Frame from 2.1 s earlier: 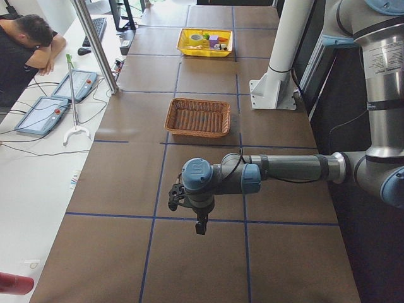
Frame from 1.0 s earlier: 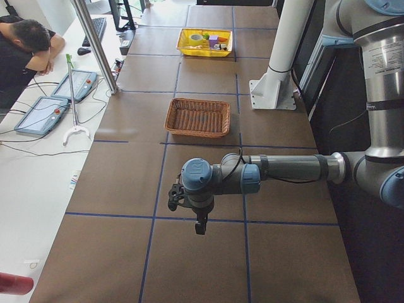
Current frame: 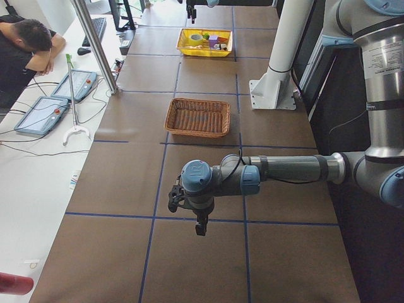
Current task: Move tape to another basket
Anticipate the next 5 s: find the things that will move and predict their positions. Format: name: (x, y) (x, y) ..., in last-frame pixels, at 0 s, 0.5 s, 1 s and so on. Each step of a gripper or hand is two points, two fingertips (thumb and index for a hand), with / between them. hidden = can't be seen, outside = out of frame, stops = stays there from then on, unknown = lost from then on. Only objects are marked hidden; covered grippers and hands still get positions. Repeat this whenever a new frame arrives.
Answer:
yellow tape roll: (196, 40) (196, 40) (196, 40) (196, 40) (195, 40) (193, 40) (189, 40) (185, 41) (183, 43) (187, 42) (192, 40)
robot's left gripper: (204, 230)/(208, 207) (204, 230)/(208, 207) (205, 230)/(208, 207) (205, 230)/(208, 207) (205, 230)/(208, 207) (204, 229)/(208, 206) (194, 223)/(200, 200) (171, 205)/(181, 185) (165, 188)/(176, 170) (175, 158)/(182, 141) (184, 121)/(188, 104)
robot's right gripper: (193, 25)/(189, 20) (193, 36)/(188, 31) (195, 38)/(191, 33) (195, 41)/(192, 36) (194, 41)/(193, 39) (193, 40)/(192, 39) (188, 39)/(188, 38) (183, 40)/(183, 39) (183, 43)/(183, 43) (186, 44)/(186, 44) (190, 44)/(190, 45)

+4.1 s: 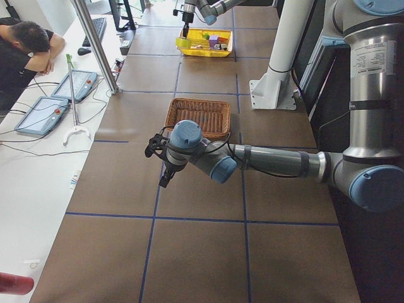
yellow tape roll: (183, 43) (188, 41) (194, 40) (199, 38) (208, 37) (217, 35) (226, 34) (229, 34) (231, 34) stops
robot's left gripper: (165, 183)/(176, 164) (177, 151)/(184, 133) (186, 114)/(190, 96) (198, 86)/(200, 68) (209, 61)/(210, 42) (219, 46)/(220, 28) (225, 43)/(226, 24) (229, 40)/(229, 22) (232, 38)/(233, 19) (232, 37)/(233, 19) (234, 30)/(234, 24)
robot's right gripper: (184, 44)/(184, 44) (186, 44)/(186, 44) (191, 44)/(191, 45) (197, 44)/(197, 45) (209, 45)/(208, 47) (220, 44)/(219, 47) (225, 43)/(224, 46) (227, 44)/(226, 47) (228, 44)/(227, 47) stops

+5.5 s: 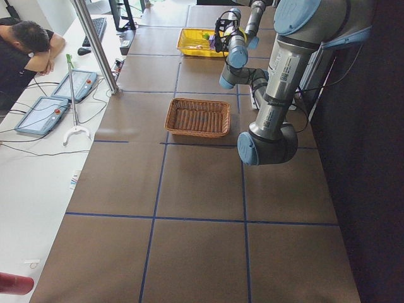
yellow tape roll: (234, 35) (236, 36) (227, 48) (217, 62) (206, 76) (205, 92) (203, 109) (201, 116) (199, 119) stops
robot's left gripper: (235, 29)/(235, 25) (236, 27)/(236, 23) (230, 27)/(230, 23) (220, 42)/(220, 38) (207, 68)/(206, 64) (201, 91)/(201, 88) (201, 107)/(201, 104) (201, 118)/(202, 112) (192, 123)/(197, 112) (174, 157)/(185, 143) (178, 196)/(188, 177)
robot's right gripper: (231, 40)/(228, 50) (230, 36)/(227, 51) (224, 38)/(221, 50) (207, 39)/(207, 45) (197, 43)/(198, 42) (197, 35)/(195, 29) (199, 21)/(195, 15) (203, 11)/(198, 6) (207, 6)/(202, 1) (210, 4)/outside (209, 4)/outside

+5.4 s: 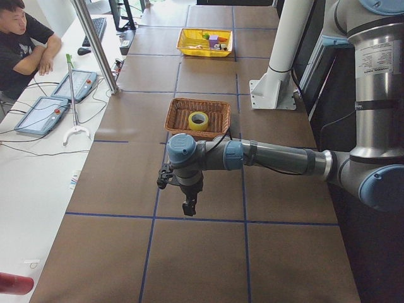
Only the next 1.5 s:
hand on the left: (39, 46)/(45, 49) (37, 47)/(43, 50) (35, 47)/(40, 51) (33, 48)/(37, 52)

